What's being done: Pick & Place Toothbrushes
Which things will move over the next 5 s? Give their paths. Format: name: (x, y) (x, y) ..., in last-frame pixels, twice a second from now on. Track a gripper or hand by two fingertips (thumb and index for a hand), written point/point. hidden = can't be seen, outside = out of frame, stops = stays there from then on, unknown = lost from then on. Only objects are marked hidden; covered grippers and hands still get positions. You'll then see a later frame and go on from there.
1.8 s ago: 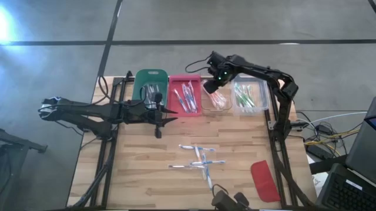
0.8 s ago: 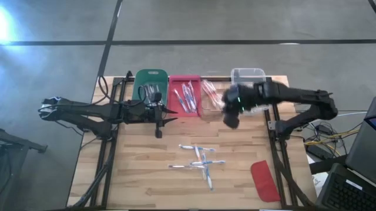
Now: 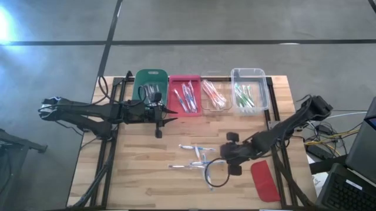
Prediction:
blue and white toothbrush: (207, 162) (207, 162) (207, 162) (209, 160) (210, 159) (211, 154) (206, 138) (204, 135) (203, 134) (203, 133) (205, 129)
robot's left gripper: (178, 113)/(178, 117) (178, 112)/(178, 117) (177, 113)/(178, 118) (177, 114)/(177, 118) (177, 113)/(178, 117) (186, 133)/(187, 134) (200, 136)/(200, 137) (201, 136)/(201, 138) (201, 135)/(201, 138) (201, 136)/(201, 136) (203, 132)/(203, 133)
robot's right gripper: (222, 158)/(222, 154) (222, 166)/(221, 157) (221, 166)/(221, 159) (221, 164)/(221, 164) (222, 160)/(222, 159) (219, 144)/(219, 144) (217, 124)/(217, 123) (215, 124)/(215, 124) (214, 121)/(214, 121) (214, 120)/(214, 120) (225, 113)/(226, 110)

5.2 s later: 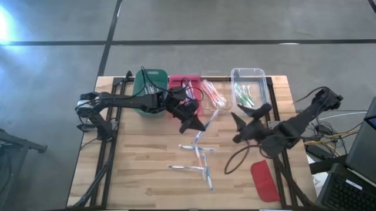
blue and white toothbrush: (206, 126) (214, 111) (216, 111) (216, 111) (216, 111) (221, 108) (228, 110) (227, 117) (224, 116) (221, 115) (220, 114)
robot's left gripper: (205, 129)/(205, 130) (215, 110)/(215, 111) (217, 110)/(217, 111) (217, 111)/(217, 112) (217, 111)/(217, 112) (217, 110)/(217, 113) (207, 95)/(208, 106) (210, 108)/(207, 114) (221, 112)/(216, 112) (224, 113)/(220, 112) (222, 113)/(221, 113)
robot's right gripper: (231, 112)/(237, 105) (229, 125)/(232, 117) (225, 121)/(227, 114) (218, 117)/(220, 109) (213, 114)/(215, 107) (215, 109)/(216, 108) (234, 110)/(234, 110) (228, 124)/(228, 123) (225, 122)/(225, 122) stops

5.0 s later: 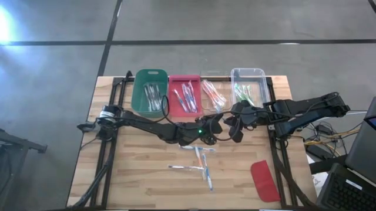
blue and white toothbrush: (220, 114) (204, 106) (187, 98) (179, 94) (181, 97) (183, 97) stops
hand on the left: outside outside outside (152, 208)/(146, 202) (167, 202)/(159, 199) (173, 201)/(163, 200) (175, 205)/(164, 205) outside outside outside outside
robot's left gripper: (222, 113)/(221, 113) (216, 108)/(215, 108) (187, 94)/(187, 94) (177, 83)/(176, 83) (178, 86)/(177, 86) (180, 88)/(179, 89) (183, 88)/(179, 91) (187, 95)/(184, 99) (191, 116)/(189, 122) (187, 137)/(186, 143) (186, 154)/(185, 160)
robot's right gripper: (225, 122)/(225, 121) (230, 123)/(232, 117) (235, 120)/(240, 112) (236, 117)/(242, 108) (237, 114)/(243, 106) stops

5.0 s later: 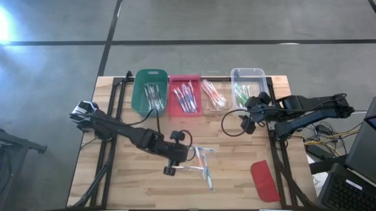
gray and white toothbrush: (186, 167) (186, 167) (186, 167) (187, 168) (178, 146) (170, 124) (160, 103) (156, 98) (156, 97) (157, 97) (160, 98)
orange and white toothbrush: (200, 162) (200, 162) (200, 162) (200, 164) (200, 168) (199, 173) stops
hand on the left: outside outside outside outside outside outside outside (119, 209)/(112, 203) (126, 205)/(118, 201) (138, 200)/(129, 198) (117, 210)/(110, 207)
robot's left gripper: (186, 154)/(185, 160) (186, 163)/(185, 168) (184, 165)/(182, 170) (183, 167)/(182, 170) (184, 165)/(184, 166) (171, 128)/(170, 129) (155, 94)/(154, 94) (150, 86)/(149, 87) (151, 91)/(150, 91) (153, 88)/(149, 90) (156, 85)/(153, 89)

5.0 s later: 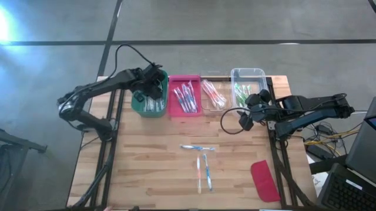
robot's left gripper: (156, 85)/(153, 89) (166, 98)/(164, 103) (176, 114)/(176, 120) (185, 136)/(183, 142) (180, 132)/(178, 137) (166, 124)/(164, 128) (160, 119)/(159, 124) stops
robot's right gripper: (238, 111)/(245, 101) (234, 115)/(239, 106) (229, 126)/(232, 117) (227, 132)/(230, 124) (215, 150)/(217, 143) (194, 164)/(198, 159) (193, 168)/(197, 164) (193, 168)/(200, 165) (196, 167)/(200, 165) (195, 166)/(195, 166) (197, 152)/(197, 152)

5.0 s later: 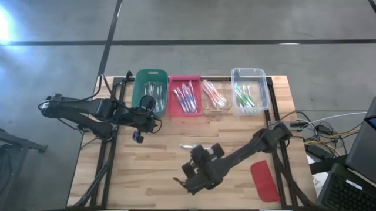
robot's left gripper: (159, 120)/(158, 124) (159, 119)/(158, 124) (159, 119)/(158, 124) (160, 118)/(159, 123) (162, 118)/(161, 123) (162, 117)/(161, 122) (164, 116)/(163, 121) (164, 116)/(163, 121) (164, 116)/(163, 121) (164, 116)/(163, 121) (172, 120)/(172, 125)
robot's right gripper: (197, 152)/(197, 152) (199, 124)/(199, 124) (218, 95)/(218, 95) (219, 76)/(219, 76) (218, 73)/(218, 73) (213, 76)/(213, 76) (211, 83)/(212, 83) (208, 86)/(209, 86) (207, 88)/(210, 86) (207, 86)/(211, 82) (215, 92)/(218, 88)

